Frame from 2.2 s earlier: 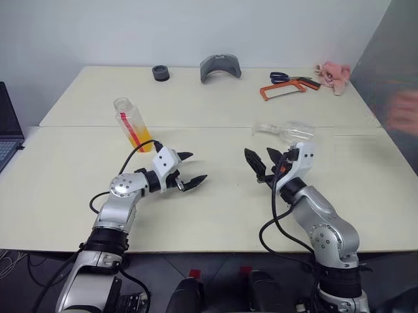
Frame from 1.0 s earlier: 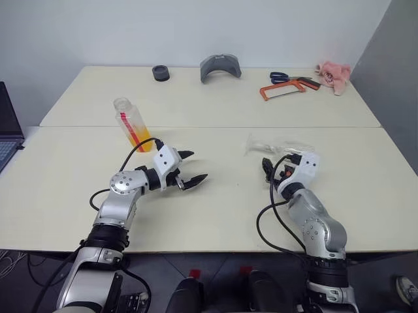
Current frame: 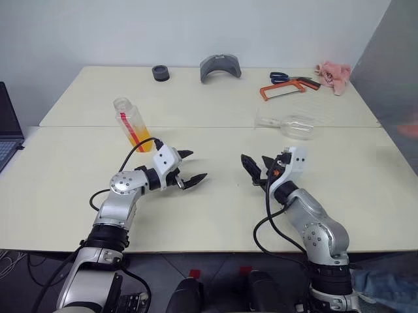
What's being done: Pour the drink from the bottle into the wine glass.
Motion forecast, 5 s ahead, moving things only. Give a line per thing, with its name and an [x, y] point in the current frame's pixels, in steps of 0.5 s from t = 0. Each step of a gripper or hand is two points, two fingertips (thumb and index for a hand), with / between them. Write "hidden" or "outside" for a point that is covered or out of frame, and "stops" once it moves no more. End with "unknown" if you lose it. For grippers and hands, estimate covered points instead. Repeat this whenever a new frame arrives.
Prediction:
clear wine glass: [286, 125] [289, 122] [288, 131] [288, 138] [288, 138] [286, 138] [283, 136] [269, 132] [235, 132] [214, 132] [215, 132]
left gripper: [194, 152]/[208, 173] [194, 152]/[208, 173] [195, 152]/[209, 173] [195, 152]/[209, 173] [193, 151]/[206, 173] [195, 148]/[208, 171] [194, 148]/[208, 171] [191, 152]/[204, 173] [181, 155]/[196, 175] [172, 154]/[189, 172] [167, 151]/[187, 167]
right gripper: [241, 154]/[262, 156] [242, 155]/[263, 156] [245, 156]/[266, 157] [249, 157]/[270, 158] [263, 143]/[296, 148] [270, 131]/[297, 137] [268, 126]/[286, 130] [257, 137]/[265, 135] [227, 144]/[234, 144] [206, 147]/[217, 143] [204, 160]/[223, 146]
human hand: [398, 128]/[403, 116] [318, 132]/[315, 124] [305, 138]/[301, 123] [353, 115]/[349, 100] outside outside outside outside outside outside outside

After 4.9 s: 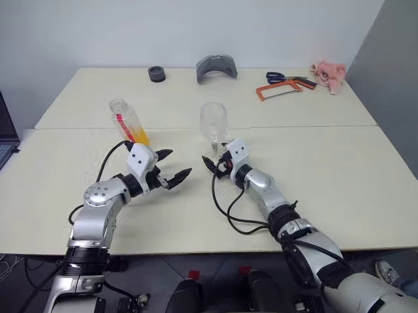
clear bottle with red stripe: [129, 127] [134, 125] [138, 124] [138, 124] [140, 123] [162, 101] [182, 92] [188, 89] [192, 82] [192, 80] [193, 76]
left gripper: [173, 151]/[192, 168] [130, 156]/[158, 162] [117, 145]/[145, 148] [123, 132]/[151, 135] [129, 127]/[149, 127] [153, 104]/[170, 108] [180, 83]/[189, 99] [188, 79]/[190, 99] [192, 72]/[191, 94] [191, 70]/[191, 92] [192, 64]/[190, 87]
right gripper: [202, 156]/[221, 143] [216, 186]/[232, 162] [211, 192]/[227, 164] [207, 191]/[223, 160] [208, 189]/[224, 158] [221, 163]/[242, 136] [229, 146]/[252, 122] [231, 142]/[255, 121] [231, 143]/[255, 123] [231, 143]/[254, 124] [228, 147]/[252, 128]

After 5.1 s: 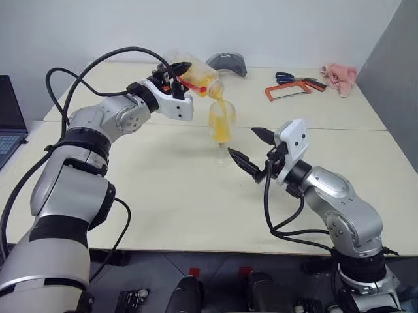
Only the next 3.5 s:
clear bottle with red stripe: [193, 76] [193, 72] [193, 70] [193, 70] [195, 84] [145, 114] [138, 122] [133, 128]
left gripper: [192, 63]/[190, 87] [191, 61]/[189, 84] [191, 57]/[189, 82] [191, 57]/[189, 81] [191, 76]/[199, 96] [133, 115]/[153, 116] [126, 126]/[152, 128] [121, 138]/[151, 142]
right gripper: [228, 148]/[251, 128] [227, 149]/[250, 130] [227, 150]/[250, 130] [227, 150]/[250, 130] [223, 149]/[248, 124] [209, 156]/[231, 133] [201, 162]/[221, 138] [197, 173]/[215, 147]

